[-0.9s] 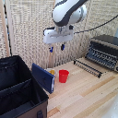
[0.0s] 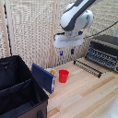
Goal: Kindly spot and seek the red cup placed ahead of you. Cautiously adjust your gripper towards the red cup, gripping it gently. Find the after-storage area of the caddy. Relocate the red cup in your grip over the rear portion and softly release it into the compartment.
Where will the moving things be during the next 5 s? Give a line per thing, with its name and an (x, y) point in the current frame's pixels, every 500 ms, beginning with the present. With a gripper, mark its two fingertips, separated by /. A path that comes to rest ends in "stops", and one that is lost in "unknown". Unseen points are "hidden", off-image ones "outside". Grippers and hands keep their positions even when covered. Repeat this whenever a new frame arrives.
red cup: (64, 76) (64, 76) (64, 76) (64, 76) (63, 76) (62, 76) (62, 71) (64, 62) (61, 52) (52, 43) (39, 41)
gripper: (73, 53)/(63, 55) (75, 61)/(65, 62) (77, 68)/(67, 69) (76, 74)/(67, 76) (74, 76)/(65, 77) (69, 76)/(67, 77) (68, 74)/(67, 74) (69, 63)/(69, 63) (67, 53)/(66, 53) (57, 45)/(57, 45) (46, 40)/(46, 40)

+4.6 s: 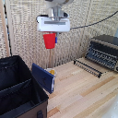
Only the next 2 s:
red cup: (50, 41) (36, 41) (22, 41) (14, 52) (6, 62)
gripper: (55, 43)/(55, 43) (44, 40)/(43, 40) (29, 43)/(29, 43) (12, 53)/(12, 53) (10, 63)/(10, 63)

